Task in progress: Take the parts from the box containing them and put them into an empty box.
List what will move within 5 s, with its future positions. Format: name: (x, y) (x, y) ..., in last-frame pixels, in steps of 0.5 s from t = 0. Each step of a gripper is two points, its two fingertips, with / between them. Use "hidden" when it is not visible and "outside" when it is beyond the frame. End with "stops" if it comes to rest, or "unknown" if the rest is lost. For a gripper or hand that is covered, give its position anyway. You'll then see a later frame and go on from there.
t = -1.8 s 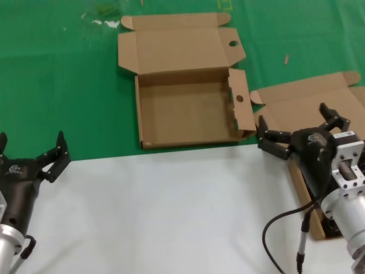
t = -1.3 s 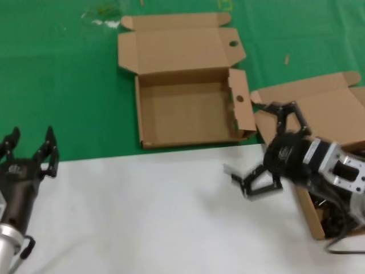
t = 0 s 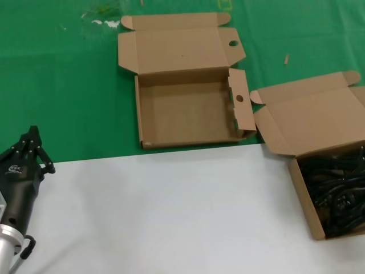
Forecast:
robot's right gripper: outside/(362, 175) outside outside outside outside outside outside outside outside/(359, 192) outside/(357, 193) (364, 205)/(358, 196)

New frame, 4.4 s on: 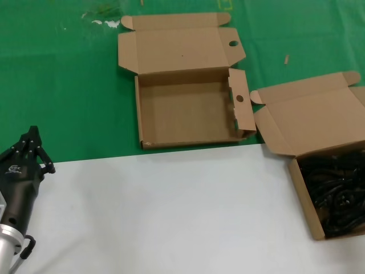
bundled black power cable: (355, 202) (354, 204) (352, 192) (331, 137) (261, 91) (196, 84) (181, 95) (179, 102) stops
robot's right gripper: outside/(358, 192) (364, 206)/(357, 196) outside/(364, 190) (347, 148)/(345, 144) (249, 85)/(247, 81) (181, 87)/(179, 84) (171, 100)/(170, 96) (178, 107)/(174, 100) (181, 112)/(173, 90) (186, 117)/(180, 76) (180, 124)/(176, 67)

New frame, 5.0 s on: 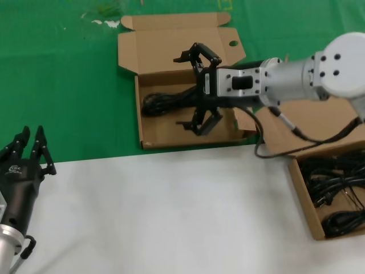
robot's left gripper: (28, 127)/(37, 127) (21, 128)/(43, 128) (7, 132)/(55, 132) outside/(61, 135) stops
robot's right gripper: (178, 124)/(176, 67) (160, 122)/(175, 62) (164, 113)/(197, 61) (192, 107)/(239, 69) (239, 111)/(294, 91) (267, 119)/(324, 107) stops

